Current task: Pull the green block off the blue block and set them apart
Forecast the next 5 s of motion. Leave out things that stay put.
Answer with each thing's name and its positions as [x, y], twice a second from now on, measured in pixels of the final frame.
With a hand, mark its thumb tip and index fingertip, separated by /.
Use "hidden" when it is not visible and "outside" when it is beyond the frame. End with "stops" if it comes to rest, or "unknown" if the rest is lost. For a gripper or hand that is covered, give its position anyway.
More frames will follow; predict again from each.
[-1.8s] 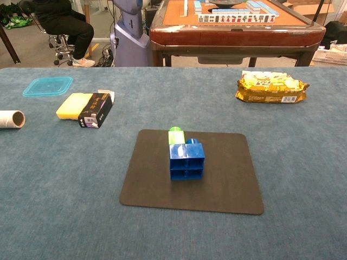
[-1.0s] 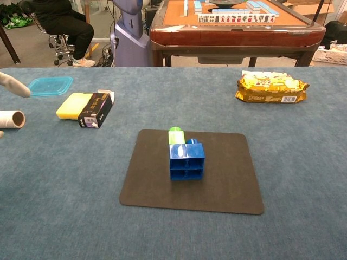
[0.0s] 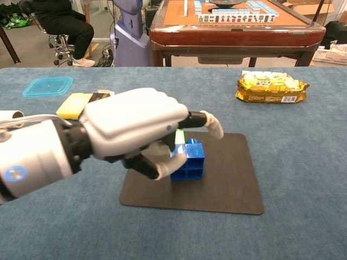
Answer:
blue toy block: [187, 159] [187, 159] [187, 159] [185, 159] [177, 159] [163, 157] [147, 149] [139, 147] stops
green toy block: [177, 142] [177, 142] [177, 142] [175, 142] [171, 140] [166, 139] [162, 140] [160, 142] stops
left robot hand: [184, 157]/[221, 136] [194, 159]/[224, 143] [197, 163]/[224, 149] [190, 168]/[216, 155] [169, 171]/[196, 159] [148, 174]/[175, 161] [122, 173]/[147, 161] [119, 176]/[134, 171] [131, 164]/[161, 125] [146, 161]/[175, 118] [137, 158]/[163, 119]

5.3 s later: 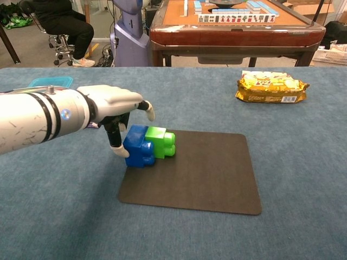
blue toy block: [138, 146] [139, 146] [142, 146] [144, 140] [141, 122] [140, 117] [141, 112] [143, 110] [149, 112] [153, 113] [154, 114]
green toy block: [160, 142] [160, 142] [163, 141] [166, 133] [163, 112] [161, 106] [161, 100] [163, 98] [169, 100] [172, 100] [174, 102]
left robot hand: [128, 155]/[152, 119] [128, 155]/[147, 125] [132, 155]/[147, 125] [134, 149]/[147, 118] [132, 133]/[142, 99] [132, 128]/[139, 95] [133, 123]/[138, 89] [135, 122]/[140, 87] [141, 124]/[146, 89] [145, 125]/[149, 90] [147, 125]/[150, 90]
right robot hand: outside outside outside outside [331, 96]/[327, 73] [259, 100]/[253, 78] [216, 103]/[210, 82] [201, 101]/[196, 79] [188, 99]/[184, 79] [179, 100]/[176, 80] [173, 105]/[174, 85]

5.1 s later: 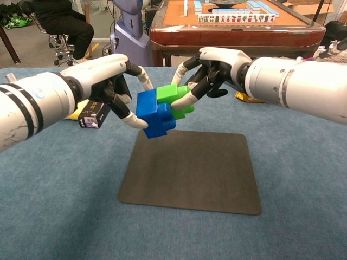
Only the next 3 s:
blue toy block: [155, 114] [152, 114] [146, 116] [144, 126] [141, 126] [143, 122] [146, 118]
green toy block: [175, 102] [176, 102] [183, 103] [208, 110] [259, 131] [275, 148] [283, 164]
left robot hand: [147, 126]/[150, 90] [144, 127]/[148, 91] [138, 128]/[141, 94] [135, 139]/[141, 106] [135, 143]/[145, 100] [85, 110]/[93, 82] [24, 69]/[28, 63]
right robot hand: [172, 106]/[174, 86] [173, 107]/[178, 87] [181, 108]/[185, 88] [206, 116]/[208, 96] [233, 121]/[221, 73] [280, 101]/[266, 61] [333, 76]/[321, 53]

